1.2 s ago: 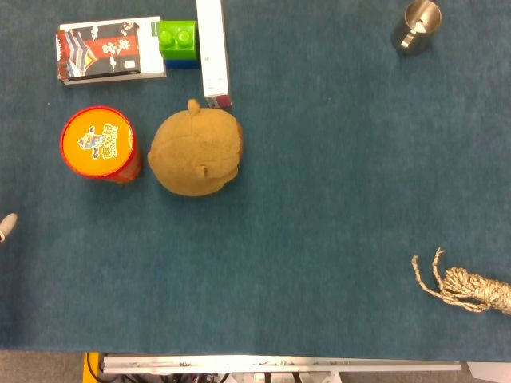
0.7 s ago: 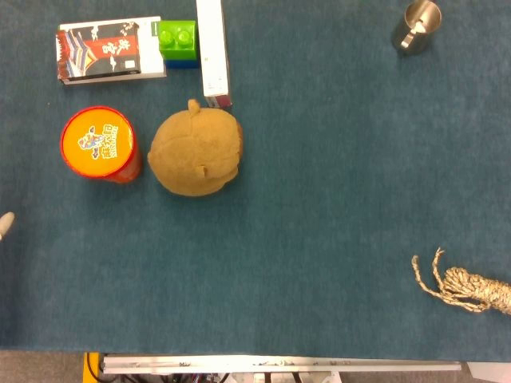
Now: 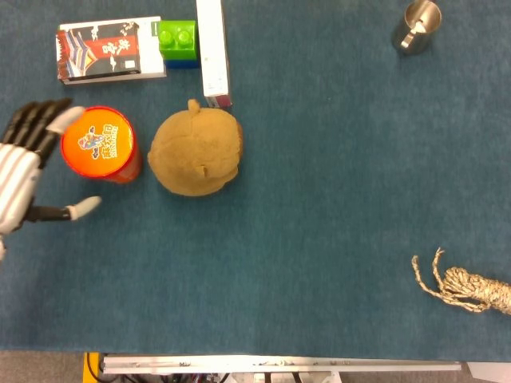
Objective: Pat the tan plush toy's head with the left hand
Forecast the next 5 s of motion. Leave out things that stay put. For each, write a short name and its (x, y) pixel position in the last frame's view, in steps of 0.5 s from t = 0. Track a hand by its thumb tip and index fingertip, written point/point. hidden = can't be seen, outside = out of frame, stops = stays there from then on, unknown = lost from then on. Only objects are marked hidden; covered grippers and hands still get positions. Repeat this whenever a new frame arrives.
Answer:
tan plush toy: (196, 151) (196, 151) (196, 151) (196, 151) (192, 150) (182, 150) (183, 154) (190, 152) (192, 150) (184, 150) (184, 152)
left robot hand: (100, 199)/(84, 109) (169, 194)/(174, 105) (214, 199)/(232, 115) (238, 194)/(259, 115) (237, 186)/(252, 117) (213, 172)/(223, 105) (215, 165)/(222, 96) (233, 174)/(243, 103) (239, 181)/(250, 110) (224, 175)/(230, 106) (216, 171)/(220, 101)

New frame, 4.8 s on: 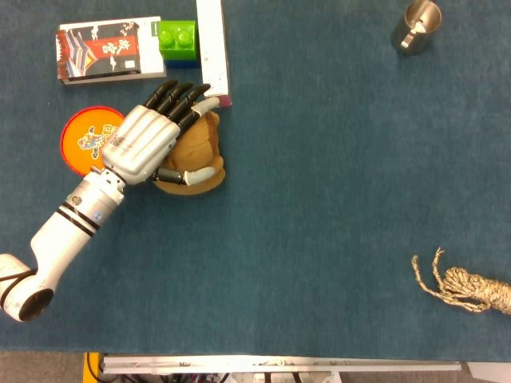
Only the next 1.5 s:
tan plush toy: (180, 150) (189, 152) (195, 150) (195, 150)
left robot hand: (214, 170)/(219, 101) (212, 170)/(216, 99) (185, 160)/(184, 86) (153, 148)/(146, 73)

